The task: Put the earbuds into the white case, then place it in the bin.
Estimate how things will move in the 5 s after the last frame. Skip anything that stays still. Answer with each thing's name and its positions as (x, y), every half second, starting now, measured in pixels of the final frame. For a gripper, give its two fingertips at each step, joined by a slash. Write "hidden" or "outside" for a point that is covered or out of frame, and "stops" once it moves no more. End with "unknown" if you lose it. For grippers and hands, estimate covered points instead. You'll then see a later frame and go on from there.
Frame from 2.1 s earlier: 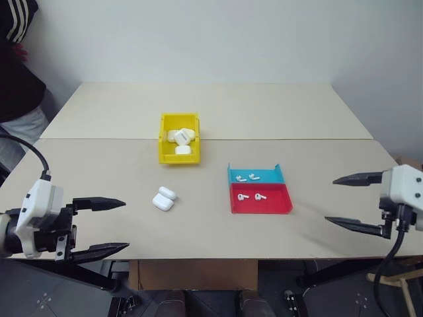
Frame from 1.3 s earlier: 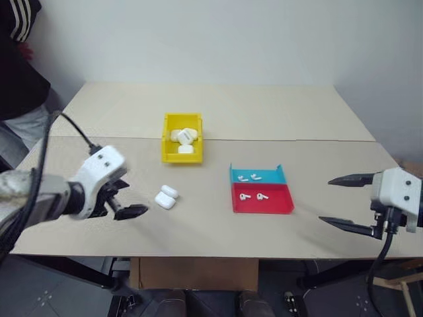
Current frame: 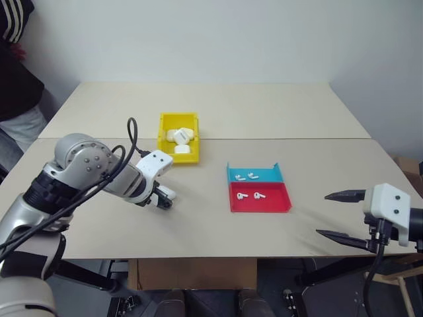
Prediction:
white earbud charging case: (164, 197) (164, 198) (165, 199) (166, 184) (168, 165) (177, 157) (193, 184) (186, 201) (185, 205) stops
left gripper: (159, 184)/(171, 205) (159, 189)/(172, 208) (159, 192)/(173, 209) (160, 180)/(176, 195) (162, 163)/(179, 177) (173, 155)/(190, 172) (190, 175)/(205, 202) (183, 190)/(197, 220) (181, 193)/(196, 224) stops
right gripper: (324, 197)/(315, 230) (324, 200)/(315, 232) (325, 202)/(315, 234) (325, 192)/(314, 224) (325, 178)/(313, 211) (314, 168)/(303, 202) (280, 170)/(277, 202) (259, 180)/(260, 199) (254, 184)/(254, 197) (254, 187)/(254, 197) (255, 190)/(254, 197)

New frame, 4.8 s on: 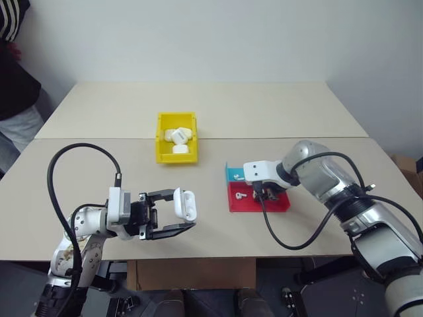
white earbud charging case: (186, 205) (185, 205) (186, 200) (204, 180) (214, 170) (217, 168) (217, 168) (215, 172) (215, 172) (204, 184) (187, 205)
white earbud: (257, 195) (257, 195) (256, 189) (267, 131) (260, 122) (239, 137) (222, 147) (219, 155) (218, 160) (208, 175) (192, 197)
left gripper: (182, 193)/(196, 224) (182, 193)/(196, 223) (182, 189)/(198, 218) (199, 171)/(217, 201) (209, 163)/(228, 194) (212, 160)/(231, 192) (213, 160)/(230, 192) (210, 164)/(228, 196) (210, 164)/(227, 197) (200, 174)/(215, 207) (184, 193)/(196, 225)
right gripper: (254, 189)/(254, 197) (255, 192)/(254, 197) (254, 186)/(254, 192) (265, 123)/(263, 130) (259, 109)/(256, 120) (238, 125)/(235, 137) (221, 135)/(217, 149) (218, 144)/(214, 157) (216, 150)/(213, 164) (238, 143)/(235, 161) (252, 147)/(252, 164)

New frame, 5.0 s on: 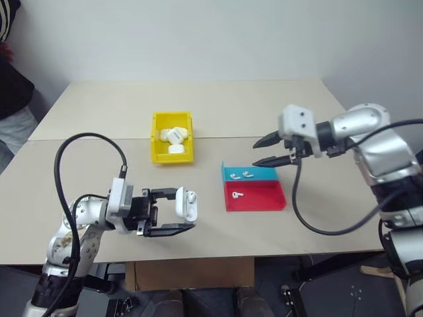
white earbud charging case: (187, 205) (186, 208) (185, 208) (185, 209) (184, 210) (184, 210) (184, 209) (187, 198) (200, 179) (212, 166) (217, 163)
white earbud: (192, 197) (190, 201) (189, 200) (188, 201) (188, 202) (187, 201) (188, 200) (190, 190) (203, 171) (216, 157) (220, 155)
white earbud: (248, 174) (246, 174) (245, 174) (243, 174) (243, 174) hidden hidden hidden (277, 91) (249, 127) (232, 149)
left gripper: (184, 193)/(196, 225) (183, 196)/(196, 228) (182, 196)/(195, 227) (181, 197)/(194, 228) (181, 199)/(194, 229) (181, 198)/(194, 229) (181, 197)/(195, 227) (183, 187)/(198, 216) (195, 170)/(212, 200) (207, 156)/(226, 188) (212, 154)/(229, 186)
right gripper: (252, 147)/(252, 164) (246, 157)/(246, 171) (241, 162)/(241, 174) (241, 165)/(240, 176) (240, 167)/(239, 177) (240, 169)/(239, 177) (240, 171)/(239, 176) (240, 157)/(239, 162) (269, 97)/(266, 104) (249, 118)/(245, 127) (232, 140)/(229, 150)

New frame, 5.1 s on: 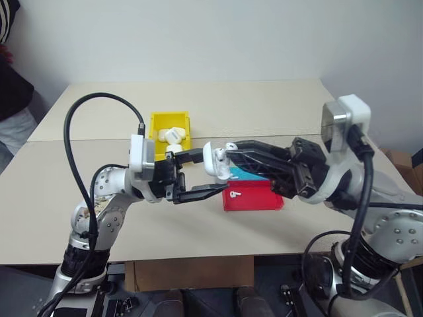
white earbud charging case: (217, 162) (217, 162) (217, 163) (216, 163) (216, 164) (220, 164) (222, 166) (223, 169) (205, 135) (164, 110) (169, 129)
white earbud: (230, 153) (226, 163) (224, 166) (223, 169) (223, 170) (227, 170) (227, 172) hidden hidden hidden hidden
left gripper: (212, 154)/(229, 186) (212, 154)/(229, 186) (212, 154)/(229, 186) (211, 155)/(227, 186) (211, 156)/(227, 185) (215, 155)/(230, 182) (212, 156)/(229, 183) (217, 157)/(227, 185) (198, 127)/(217, 149) (157, 109)/(172, 117) (161, 125)/(180, 130)
right gripper: (230, 143)/(226, 153) (225, 155)/(221, 164) (226, 157)/(222, 166) (231, 158)/(228, 168) (237, 141)/(234, 149) (207, 142)/(205, 145) (200, 158)/(200, 162) (214, 159)/(213, 162) (247, 117)/(246, 120) (249, 148)/(249, 151) (252, 153)/(252, 156)

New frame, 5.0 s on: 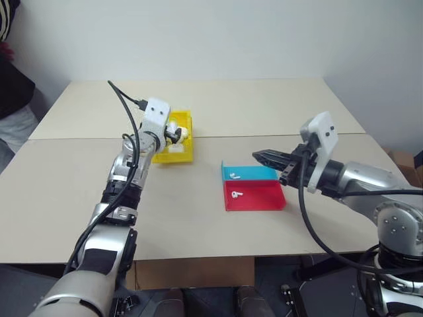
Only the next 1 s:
white earbud charging case: (169, 129) (167, 144) (163, 149)
left gripper: (161, 125)/(180, 130) (153, 123)/(193, 127) (143, 186)/(152, 212)
right gripper: (252, 153)/(252, 156) (258, 165)/(258, 168) (325, 195)/(325, 197)

